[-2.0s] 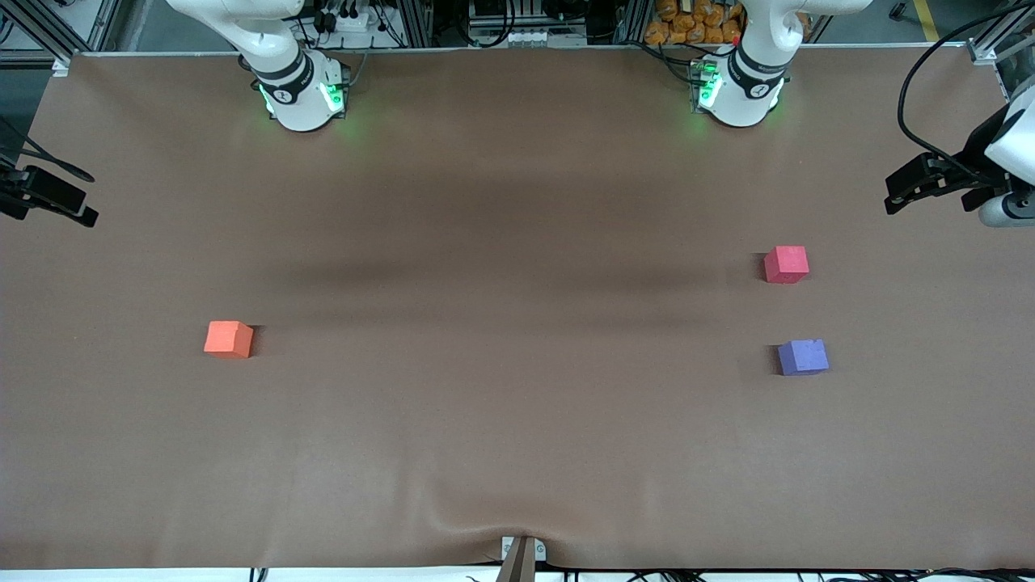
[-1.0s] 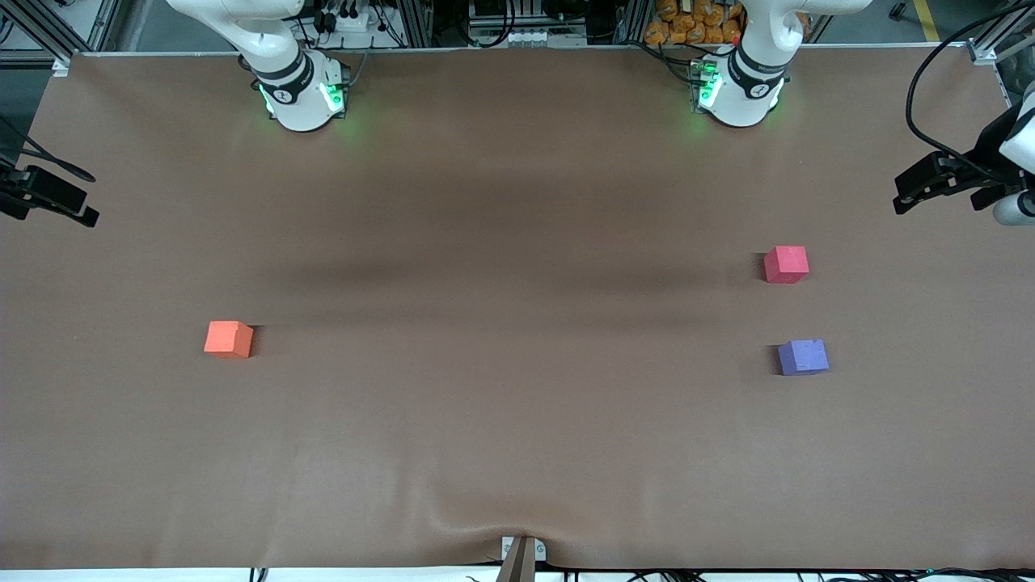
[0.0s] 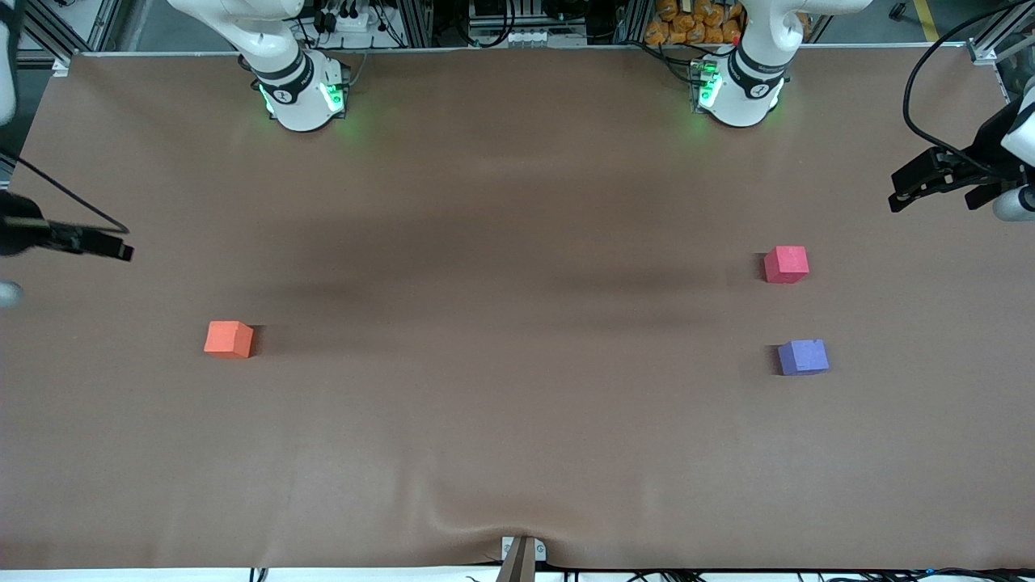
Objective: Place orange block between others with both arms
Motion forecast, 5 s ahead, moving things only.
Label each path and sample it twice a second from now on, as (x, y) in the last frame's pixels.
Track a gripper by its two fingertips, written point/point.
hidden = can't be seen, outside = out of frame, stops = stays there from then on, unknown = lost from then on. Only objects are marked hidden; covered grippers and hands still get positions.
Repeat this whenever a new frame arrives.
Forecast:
orange block: (228, 339) (228, 339) (228, 339) (228, 339) (228, 339) (228, 339) (228, 339) (230, 339) (233, 339) (281, 344) (374, 339)
robot's right gripper: (72, 245)/(128, 254) (125, 287)/(176, 294) (178, 315)/(226, 319) (192, 322)/(235, 321) (197, 333)/(239, 332) (202, 334)/(244, 334) (205, 336)/(244, 336) (215, 336)/(239, 336) (217, 330)/(240, 330) (257, 350)/(281, 348) (374, 330)/(399, 328)

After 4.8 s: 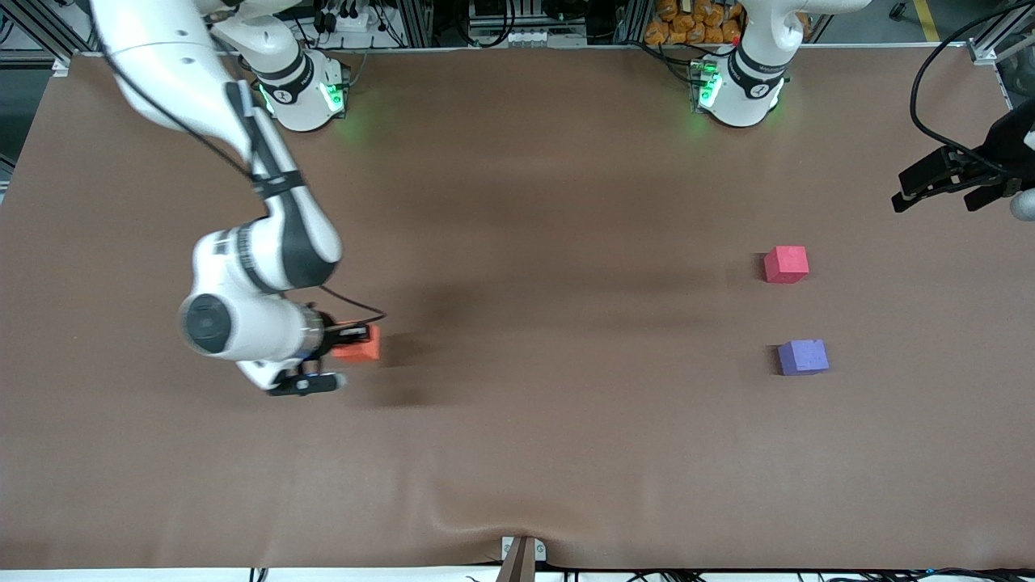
orange block: (356, 343) (404, 332) (452, 321) (498, 310) (503, 306) (512, 301) stops
robot's left gripper: (897, 207)/(964, 205) (895, 209)/(962, 207) (897, 209)/(963, 206) (897, 209)/(963, 206) (894, 209)/(961, 207) (895, 209)/(961, 207) (834, 233)/(897, 233) (747, 262)/(809, 264) (652, 284)/(710, 293) (547, 293)/(598, 306) (500, 297)/(545, 311)
robot's right gripper: (343, 339)/(367, 336) (427, 318)/(451, 318) (480, 300)/(504, 299) (487, 298)/(510, 298) (491, 297)/(514, 296) (502, 290)/(543, 287) (485, 297)/(528, 296) (434, 321)/(480, 323) (344, 344)/(393, 343) (246, 342)/(295, 339) (201, 311)/(249, 307)

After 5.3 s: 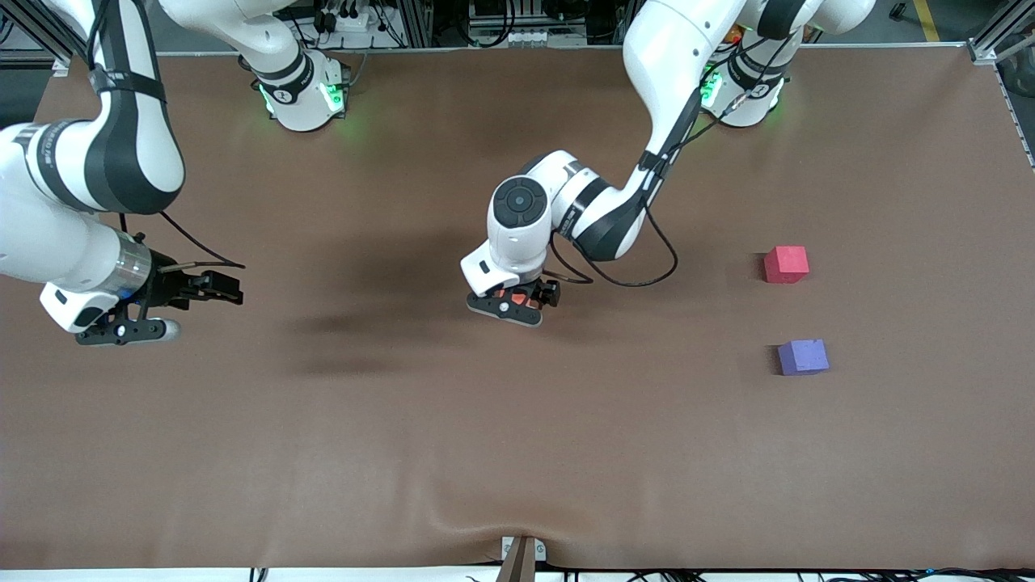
orange block: (514, 299) (514, 299) (514, 299) (514, 300) (534, 302) (640, 309) (762, 306) (811, 302) (810, 303) (805, 304) (801, 306)
robot's left gripper: (494, 292)/(538, 304) (489, 289)/(531, 297) (492, 291)/(534, 297) (501, 297)/(529, 300) (505, 306)/(529, 307) (606, 310)/(636, 305) (757, 302)/(786, 297) (807, 301)/(833, 299) (794, 304)/(819, 303) stops
robot's right gripper: (188, 303)/(238, 298) (166, 288)/(217, 284) (123, 257)/(177, 253) (101, 242)/(158, 240) (66, 231)/(127, 228) (45, 207)/(109, 206) (23, 183)/(92, 184) (21, 181)/(90, 182) (16, 179)/(86, 180) (2, 170)/(74, 171) (3, 171)/(75, 172)

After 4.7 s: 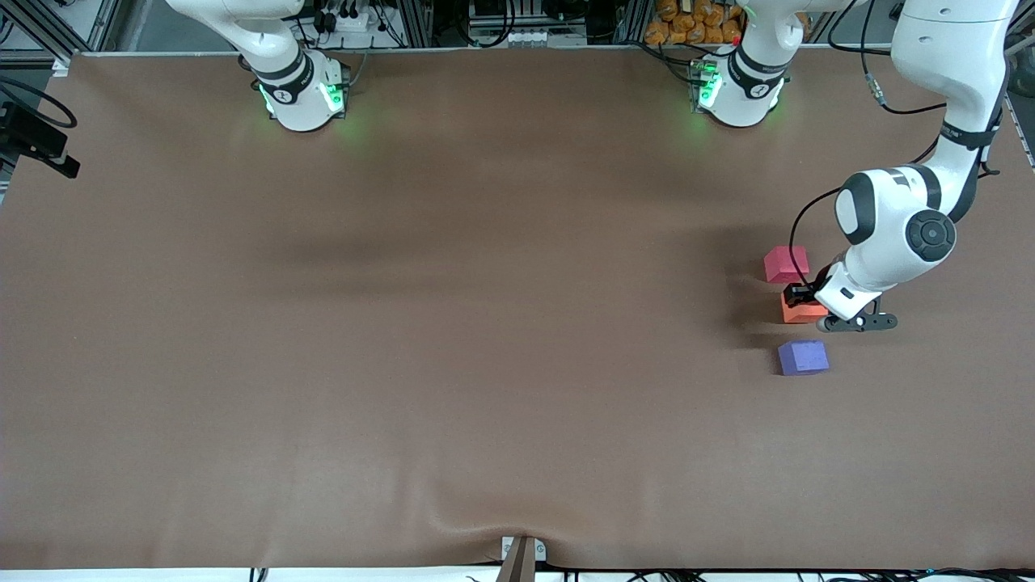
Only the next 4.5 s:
robot's left gripper: (791, 304)/(815, 303) (788, 308)/(811, 307) (785, 310)/(809, 309) (783, 311)/(807, 310) (782, 311)/(805, 310) (779, 318)/(821, 316) (794, 313)/(839, 310) (839, 286)/(894, 285) (887, 234)/(951, 233) (887, 205)/(955, 205)

